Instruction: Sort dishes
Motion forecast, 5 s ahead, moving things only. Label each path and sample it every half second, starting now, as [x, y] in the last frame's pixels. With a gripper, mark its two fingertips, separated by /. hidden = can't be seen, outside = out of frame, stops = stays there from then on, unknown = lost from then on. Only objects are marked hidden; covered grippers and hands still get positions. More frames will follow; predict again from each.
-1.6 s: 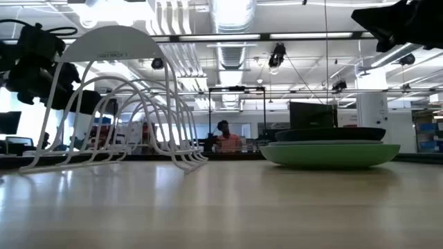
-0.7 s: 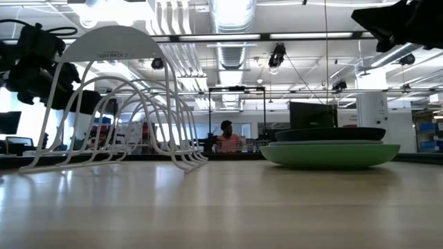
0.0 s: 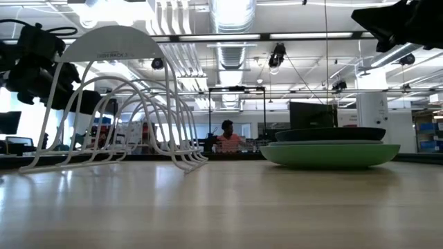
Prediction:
robot's left gripper: [77, 109]/[82, 110] [77, 109]/[82, 110] [77, 109]/[82, 110] [77, 109]/[82, 110] [77, 109]/[82, 110] [85, 104]/[90, 104] [96, 45]/[101, 44] outside outside outside outside

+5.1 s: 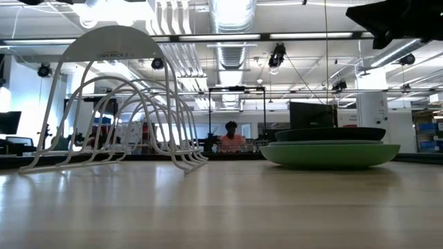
dark green plate: [330, 136] [330, 136] [330, 136] [330, 136] [330, 136] [330, 136] [330, 136] [330, 136] [330, 135] [330, 134] [321, 111]
robot's right gripper: [346, 13]/[345, 14] [330, 45]/[330, 45] [334, 45]/[334, 45] [335, 49]/[335, 50] [343, 65]/[343, 66] [349, 90]/[348, 91] [349, 109]/[346, 111] [352, 123]/[344, 124] [356, 137]/[347, 136] [352, 138]/[350, 137] [341, 114]/[341, 114]

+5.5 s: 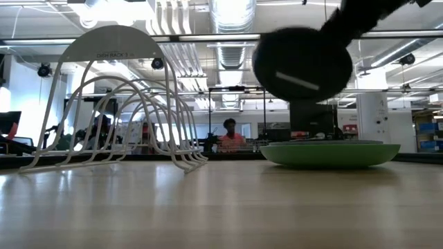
dark green plate: [302, 65] [267, 38] [245, 44] [229, 45] [214, 47] [202, 53] [195, 65] [191, 79] [190, 91] [190, 103] [190, 111]
robot's right gripper: [316, 36]/[316, 36] outside [265, 8]/[265, 8] [247, 19]/[247, 19] [234, 16]/[234, 16] [221, 21]/[221, 21] [212, 38]/[212, 38] [208, 46]/[208, 46] [205, 59]/[205, 59] [203, 70]/[203, 70] [201, 77]/[200, 77]

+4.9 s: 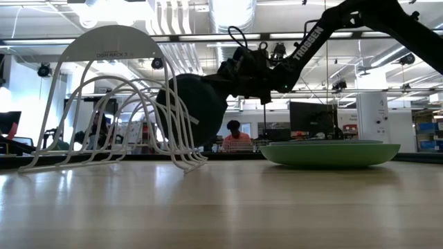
dark green plate: [191, 111] [186, 113] [183, 115] [179, 117] [170, 122] [155, 125] stops
robot's right gripper: [201, 77]/[201, 77] [200, 80]/[198, 83] [200, 78]/[197, 86] [200, 73]/[197, 85] [201, 69]/[197, 83] [202, 67]/[198, 81] [212, 51]/[206, 65] [227, 54]/[224, 66] [252, 48]/[249, 61] [288, 52]/[285, 63] [306, 85]/[310, 96]

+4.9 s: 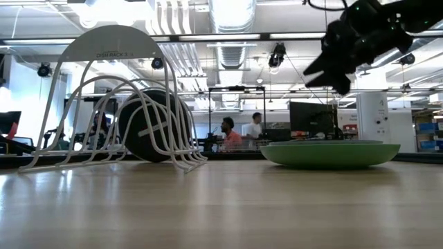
robot's left gripper: outside outside outside [261, 46]/[267, 44] [278, 85]/[285, 84] [301, 103]/[308, 103] [304, 125]/[311, 125] [303, 126]/[310, 126] [303, 133]/[310, 133] [301, 143]/[308, 143] [303, 145]/[310, 145]
robot's right gripper: [304, 76]/[306, 88] [318, 105]/[323, 114] [334, 110]/[341, 116] [338, 114]/[345, 121] [338, 127]/[346, 132] [337, 132]/[345, 137] [338, 133]/[345, 138] [336, 140]/[343, 145] [333, 144]/[341, 149] [331, 145]/[338, 150] [326, 140]/[333, 146]

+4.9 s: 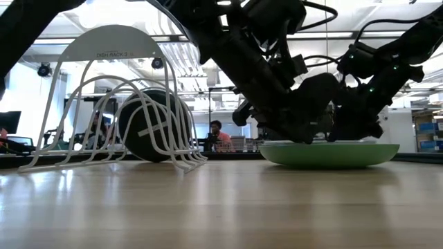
robot's left gripper: [302, 145]/[310, 145] [303, 146]/[310, 146] [302, 143]/[310, 143] [309, 132]/[316, 132] [310, 129]/[317, 128] [305, 138]/[311, 138] [300, 139]/[306, 139] [294, 143]/[300, 143] [291, 145]/[297, 145] stops
robot's right gripper: [327, 141]/[334, 147] [326, 140]/[332, 146] [326, 141]/[333, 146] [325, 140]/[332, 146] [326, 140]/[332, 146] [318, 134]/[324, 139] [321, 137]/[327, 142] [326, 143]/[332, 148] [321, 138]/[327, 145] [322, 140]/[329, 146] [318, 136]/[324, 141]

